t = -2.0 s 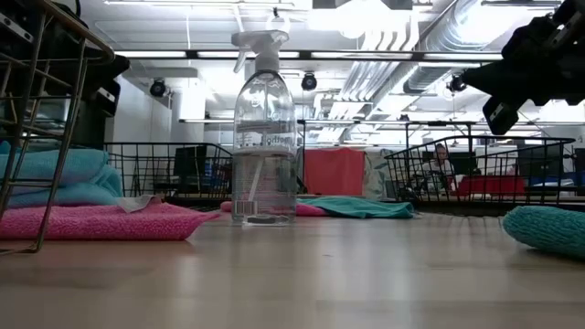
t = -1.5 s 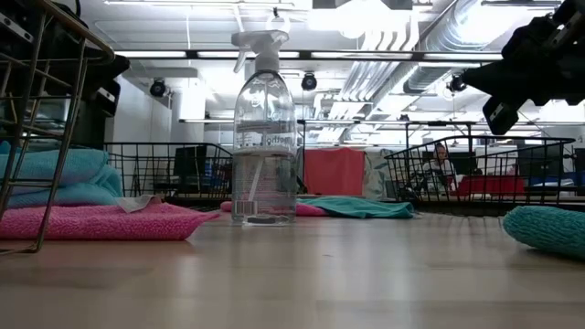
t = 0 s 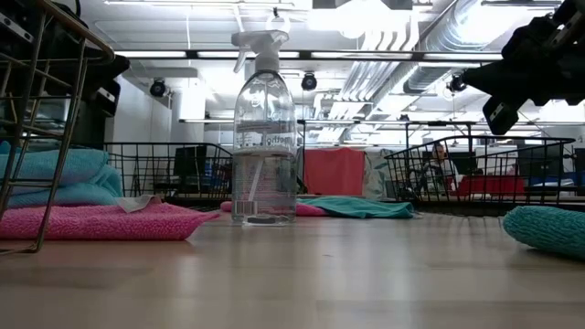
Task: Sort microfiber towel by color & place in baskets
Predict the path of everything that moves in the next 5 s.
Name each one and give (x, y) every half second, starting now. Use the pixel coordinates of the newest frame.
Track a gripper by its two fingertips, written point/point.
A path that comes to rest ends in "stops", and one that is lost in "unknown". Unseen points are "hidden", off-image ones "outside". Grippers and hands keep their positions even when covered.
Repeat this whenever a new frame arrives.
teal microfiber towel: (562, 230) (562, 230) (562, 230) (562, 230) (562, 230) (562, 230) (562, 229) (533, 190) (429, 63) (446, 122) (460, 168)
robot's right gripper: (464, 80)/(464, 80) (464, 80)/(464, 80) (455, 44)/(455, 44) outside outside outside outside (568, 108)/(566, 108) outside (467, 55)/(467, 55) (456, 105)/(458, 105)

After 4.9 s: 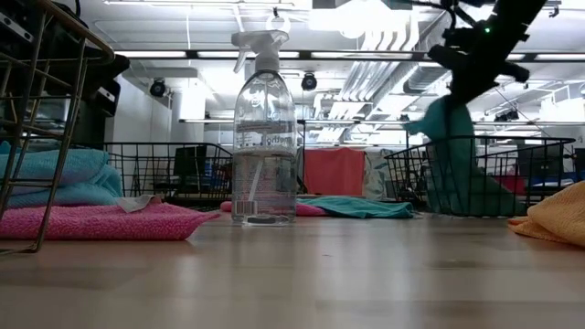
teal microfiber towel: (460, 169) (462, 165) (456, 193) (459, 196) stops
teal microfiber towel: (352, 207) (352, 207) (352, 207) (352, 207) (352, 207) (351, 200) (347, 184) (343, 126) (413, 118) (450, 131) (467, 158)
pink microfiber towel: (291, 209) (291, 209) (291, 209) (291, 209) (291, 209) (294, 209) (302, 208) (320, 210) stops
robot's right gripper: (452, 110)/(452, 110) (444, 81)/(467, 85) (384, 63)/(407, 86) (342, 136)/(368, 153) (349, 181)/(376, 188) (361, 213)/(386, 211) (378, 200)/(380, 200) (352, 70)/(352, 70) (412, 30)/(412, 30) (462, 122)/(462, 122) (448, 105)/(459, 106)

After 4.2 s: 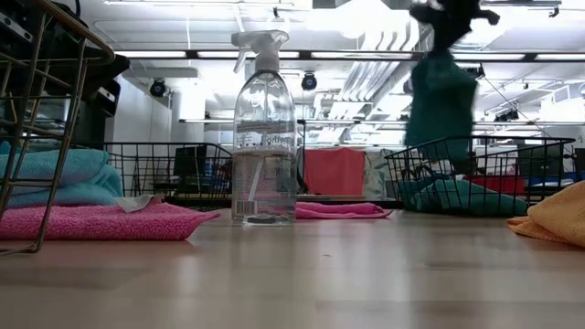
teal microfiber towel: (441, 114) (457, 142) (469, 167) (471, 185) stops
light blue microfiber towel: (55, 178) (55, 178) (55, 178) (55, 178) (55, 178) (55, 178) (55, 178) (55, 178) (56, 183) (57, 177) (72, 146)
metal wire basket: (32, 128) (32, 128) (32, 128) (32, 128) (32, 128) (32, 128) (32, 128) (32, 128) (36, 114) (45, 120) (55, 139)
robot's left gripper: (136, 51)/(136, 50) (136, 51)/(136, 50) (136, 51)/(136, 50) (136, 51)/(136, 50) (139, 34)/(138, 33) outside outside (61, 109)/(35, 97) (87, 152)/(66, 157) (82, 155)/(81, 155) (105, 106)/(105, 106)
robot's right gripper: (436, 61)/(436, 61) (468, 136)/(470, 136) (441, 78)/(459, 81) outside/(380, 20) outside outside outside outside outside outside outside

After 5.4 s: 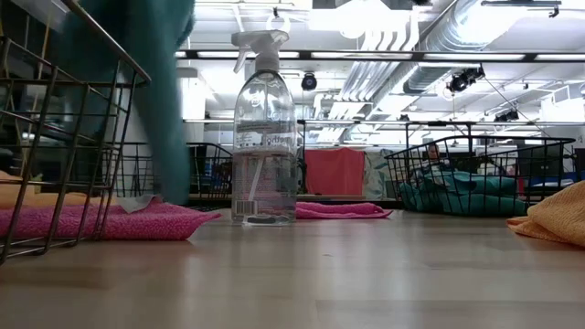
light blue microfiber towel: (135, 69) (226, 14) (259, 11) (276, 9) (384, 32) (462, 122) (468, 154) (478, 162) (478, 167) stops
robot's right gripper: outside outside outside outside outside (444, 86)/(444, 86) (453, 121)/(469, 124) (427, 76)/(454, 86) (335, 105)/(357, 124) (337, 188)/(359, 194) (359, 215)/(372, 213)

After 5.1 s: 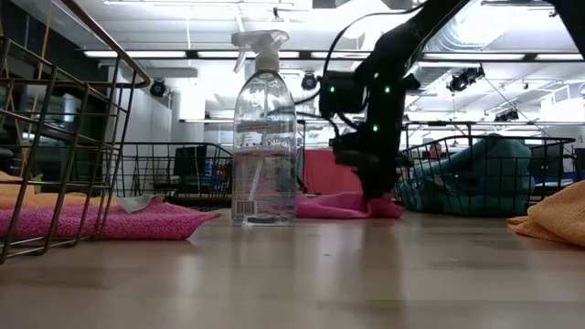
pink microfiber towel: (334, 207) (327, 139) (214, 91) (203, 125) (192, 159) (183, 186) stops
pink microfiber towel with white tag: (99, 221) (99, 221) (99, 221) (99, 221) (99, 221) (99, 221) (99, 221) (99, 221) (99, 221) (99, 220) (99, 209)
orange microfiber towel: (38, 195) (38, 195) (38, 195) (38, 195) (38, 195) (38, 195) (38, 195) (38, 195) (39, 196) (46, 191) (94, 136)
robot's left gripper: outside outside outside outside outside outside (178, 2)/outside (124, 85)/(138, 82) (53, 159)/(79, 153) (67, 196)/(88, 197) (130, 109)/(131, 108)
robot's right gripper: (370, 210)/(374, 209) (317, 83)/(318, 83) (243, 45)/(243, 45) (218, 85)/(218, 85) (205, 126)/(214, 134) (220, 94)/(240, 109) (314, 42)/(325, 54) (410, 75)/(426, 91) (425, 76)/(445, 103) (419, 72)/(439, 100) (417, 70)/(437, 98)

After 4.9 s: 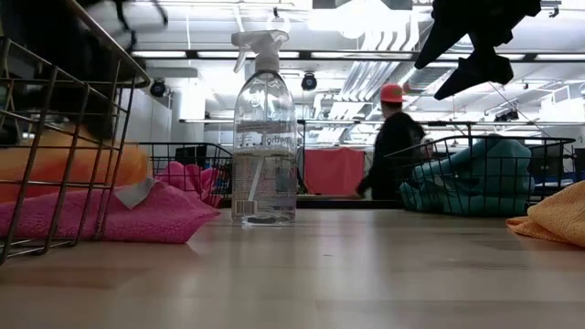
pink microfiber towel with white tag: (101, 213) (93, 195) (101, 213) (101, 213) (101, 213) (101, 213) (101, 213) (101, 213) (101, 213) (104, 198) (123, 123)
orange microfiber towel: (69, 166) (190, 16) hidden hidden (31, 108) (32, 140) (29, 177) stops
robot's left gripper: (117, 139)/(118, 139) outside outside outside outside outside outside (107, 116)/(103, 102) (99, 171)/(101, 161) (84, 192)/(84, 191) (153, 13)/(153, 13)

